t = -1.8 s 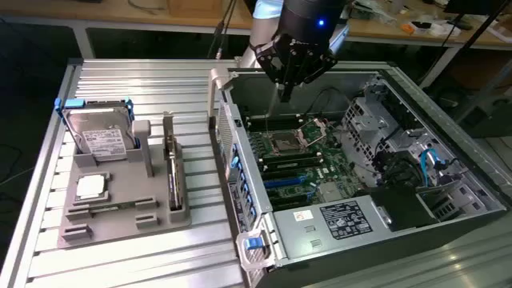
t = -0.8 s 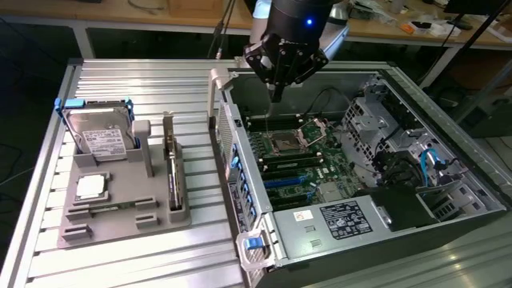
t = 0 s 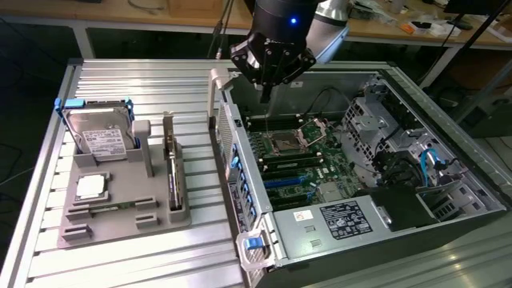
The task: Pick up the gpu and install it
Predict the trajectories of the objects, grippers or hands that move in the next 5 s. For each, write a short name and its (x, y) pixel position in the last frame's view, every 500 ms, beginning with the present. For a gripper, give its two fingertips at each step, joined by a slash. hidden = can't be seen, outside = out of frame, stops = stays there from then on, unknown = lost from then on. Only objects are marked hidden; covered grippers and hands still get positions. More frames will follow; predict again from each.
gripper: (263, 99)/(263, 99) (254, 100)/(254, 100) (245, 100)/(245, 100) (236, 101)/(235, 101) (227, 101)/(226, 101) (217, 102)/(217, 102) (208, 102)/(208, 102) (199, 103)/(199, 103) (190, 103)/(190, 103) (182, 104)/(181, 104) (174, 104)/(173, 104)

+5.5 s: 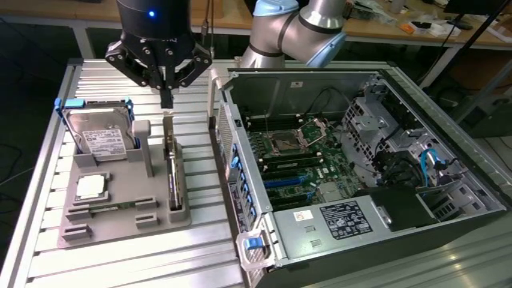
gripper: (168, 104)/(168, 104) (167, 104)/(167, 104) (167, 104)/(167, 104) (170, 105)/(164, 105) (178, 104)/(156, 104) (184, 103)/(149, 103) (186, 102)/(147, 103) (185, 104)/(146, 106) (183, 108)/(145, 110) (183, 112)/(144, 114) (182, 116)/(144, 118)

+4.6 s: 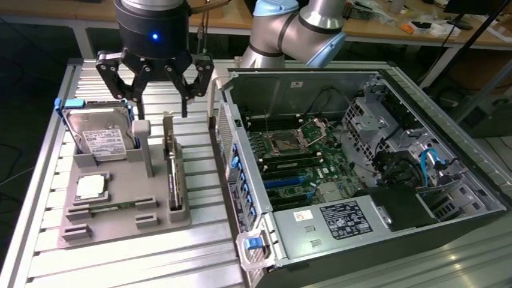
gripper: (182, 113)/(144, 115) (182, 117)/(144, 119) (182, 121)/(145, 123) (182, 125)/(146, 127) (183, 129)/(146, 132) (183, 134)/(147, 136) (183, 138)/(148, 141) (183, 142)/(148, 146) (183, 146)/(149, 150) (183, 149)/(149, 154) (184, 153)/(150, 157)

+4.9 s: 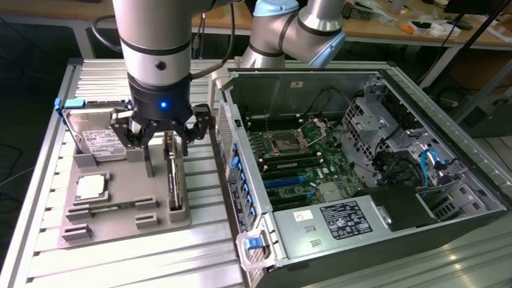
gripper: (183, 152)/(150, 157) (184, 158)/(150, 162) (184, 162)/(151, 167) (184, 165)/(152, 170) (185, 167)/(153, 172) stops

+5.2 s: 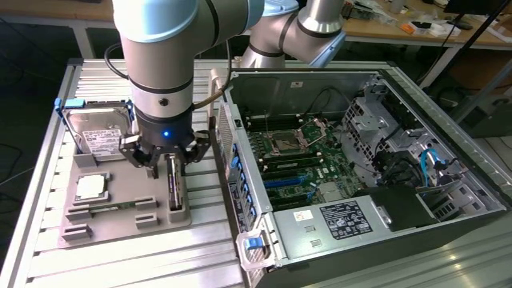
graphics card: (173, 175) (173, 175) (173, 175) (173, 175) (172, 172) (170, 169) (169, 165) (169, 159) (168, 153) (167, 147) (166, 141)
gripper: (183, 172)/(157, 175) (178, 173)/(162, 175) (175, 173)/(166, 175) (175, 173)/(166, 175) (175, 173)/(165, 174) (175, 168)/(165, 169) (174, 163)/(164, 164) (174, 158)/(163, 159) (173, 147)/(162, 148) (172, 142)/(161, 143) (172, 137)/(160, 137)

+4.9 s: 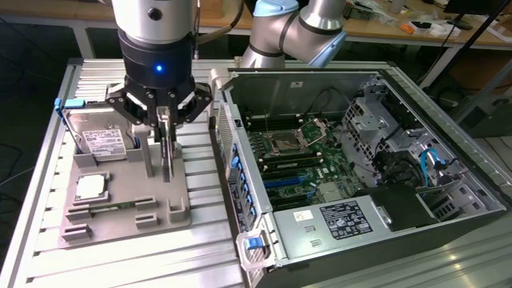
graphics card: (166, 142) (166, 137) (165, 133) (165, 128) (164, 123) (164, 118) (163, 114) (163, 109) (162, 104) stops
gripper: (172, 138)/(160, 138) (171, 132)/(159, 133) (171, 128)/(159, 129) (171, 123)/(158, 124) (170, 118)/(157, 119) (170, 114)/(157, 114) (169, 109)/(156, 109) (169, 104)/(155, 105) (168, 100)/(155, 100) stops

